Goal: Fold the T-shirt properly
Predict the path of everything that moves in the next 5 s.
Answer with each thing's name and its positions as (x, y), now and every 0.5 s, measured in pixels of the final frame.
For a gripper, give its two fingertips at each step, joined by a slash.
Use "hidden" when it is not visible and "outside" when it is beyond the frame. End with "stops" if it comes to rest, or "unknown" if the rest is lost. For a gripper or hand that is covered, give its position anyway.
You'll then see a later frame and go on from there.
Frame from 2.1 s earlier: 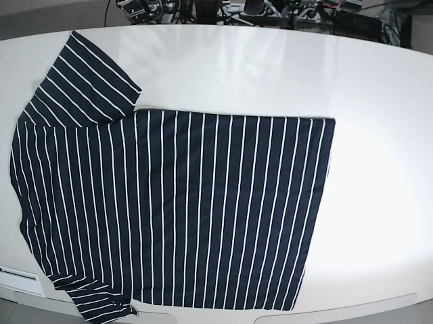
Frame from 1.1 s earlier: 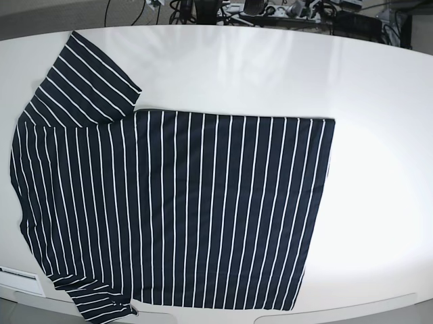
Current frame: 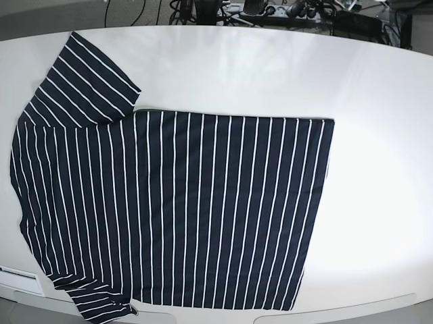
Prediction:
navy T-shirt with white stripes: (160, 194) (160, 194) (160, 194) (160, 194) (160, 194) (160, 194) (160, 195) (160, 196) (160, 197) (162, 192) (164, 172)
left gripper: outside outside (71, 38)/(99, 37) (76, 53)/(108, 52) (77, 52)/(110, 52) (78, 53)/(114, 52) (76, 58)/(122, 48) (80, 67)/(122, 59) (86, 82)/(108, 80) (80, 79)/(89, 78) (67, 51)/(72, 50)
right gripper: outside (332, 43)/(338, 47) (338, 79)/(341, 90) (334, 93)/(338, 113) (321, 113)/(325, 132) (309, 129)/(314, 146) (302, 133)/(305, 141) (300, 135)/(304, 140) (300, 135)/(304, 140) (304, 119)/(307, 125) (313, 84)/(317, 90)

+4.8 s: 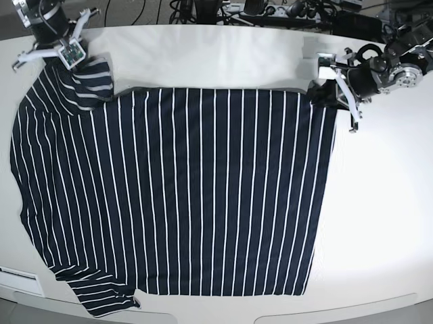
navy T-shirt with white stripes: (164, 185) (164, 153) (165, 149) (163, 172) (164, 182) stops
left gripper: (70, 70)/(76, 68) (61, 24)/(66, 22) (63, 47)/(67, 45) (63, 112)/(68, 109) (54, 137)/(59, 134) (49, 146)/(54, 144) (58, 151)/(62, 148) (69, 155)/(73, 152) (80, 156)/(84, 153) (91, 154)/(95, 151) (101, 151)/(105, 148)
right gripper: (309, 97)/(313, 103) (319, 64)/(323, 70) (318, 71)/(321, 77) (313, 121)/(317, 126) (318, 148)/(322, 153) stops

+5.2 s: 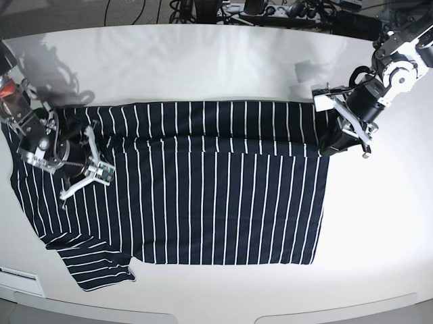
left gripper: (106, 150)/(110, 147) (106, 162)/(110, 159) (96, 167)/(99, 164) (86, 173)/(90, 169) (76, 179)/(82, 176) (66, 186)/(73, 184) (60, 186)/(68, 184) (56, 182)/(64, 180) (60, 183)/(69, 180) (62, 187)/(71, 181) (60, 192)/(70, 182)
right gripper: (320, 151)/(324, 155) (320, 151)/(324, 155) (329, 157)/(334, 161) (331, 156)/(335, 159) (348, 180)/(353, 182) (351, 190)/(356, 192) (343, 184)/(347, 187) (337, 177)/(341, 180) (324, 188)/(328, 191) (314, 189)/(317, 193) (305, 180)/(309, 185)

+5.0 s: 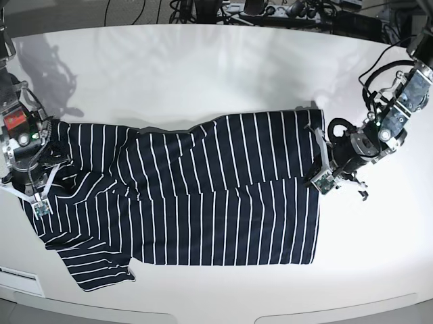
navy T-shirt with white stripes: (165, 192) (165, 192) (166, 193) (168, 195) (168, 196) (169, 192) (172, 180) (174, 164) (176, 146) (171, 137) (167, 133)
left gripper: (60, 192)/(70, 182) (52, 183)/(64, 171) (47, 176)/(59, 165) (50, 172)/(61, 161) (51, 169)/(62, 159) (51, 164)/(61, 153) (48, 151)/(58, 140) (49, 133)/(59, 122) (53, 112)/(61, 101) (52, 99)/(60, 88) (50, 94)/(58, 83)
right gripper: (305, 180)/(309, 185) (295, 181)/(298, 187) (289, 189)/(292, 195) (295, 199)/(297, 206) (294, 192)/(297, 198) (292, 163)/(294, 170) (299, 142)/(301, 150) (310, 115)/(312, 123) (325, 83)/(326, 91) (331, 71)/(332, 78) (338, 62)/(338, 69)

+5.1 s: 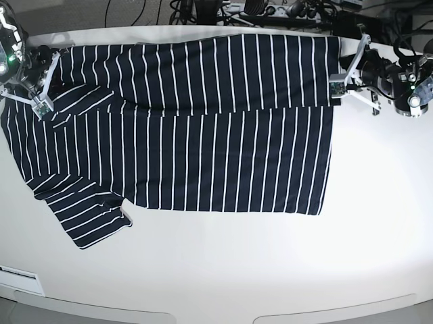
navy T-shirt with white stripes: (166, 132) (164, 126) (163, 123) (163, 123) (163, 123) (163, 123) (163, 123) (163, 123) (164, 123) (168, 123) (177, 123)
left gripper: (49, 92)/(58, 82) (47, 88)/(58, 76) (38, 95)/(52, 80) (32, 103)/(47, 86) (32, 103)/(47, 86) (21, 134)/(38, 120) (9, 184)/(27, 173) (22, 189)/(34, 178) (35, 195)/(42, 183) (39, 192)/(41, 182) (29, 177)/(30, 170)
right gripper: (339, 61)/(340, 67) (338, 68)/(340, 75) (338, 125)/(340, 130) (338, 182)/(343, 188) (317, 203)/(328, 211) (284, 201)/(298, 210) (285, 196)/(291, 203) (285, 195)/(290, 202) (284, 195)/(289, 202) (291, 196)/(295, 203) (310, 200)/(312, 207)

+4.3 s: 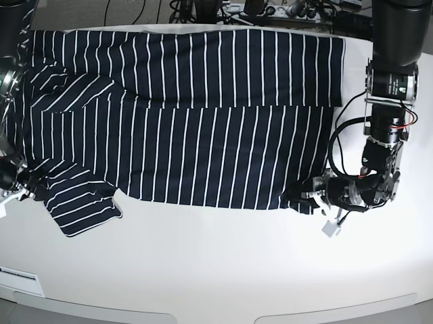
navy T-shirt with white stripes: (164, 123) (173, 123) (183, 123) (184, 118) (180, 107) (180, 97) (181, 93) stops
left gripper: (43, 198)/(46, 186) (33, 183)/(34, 175) (22, 168)/(23, 163) (25, 155)/(26, 150) (28, 150)/(28, 145) (29, 145)/(30, 140) (32, 140)/(32, 135) (31, 149)/(32, 140) (68, 161)/(67, 150) (60, 158)/(61, 148) (74, 166)/(73, 157)
right gripper: (283, 194)/(288, 201) (302, 198)/(305, 205) (321, 202)/(323, 209) (325, 194)/(327, 200) (317, 163)/(319, 170) (328, 132)/(329, 138) (332, 120)/(332, 127) (327, 82)/(327, 89) stops

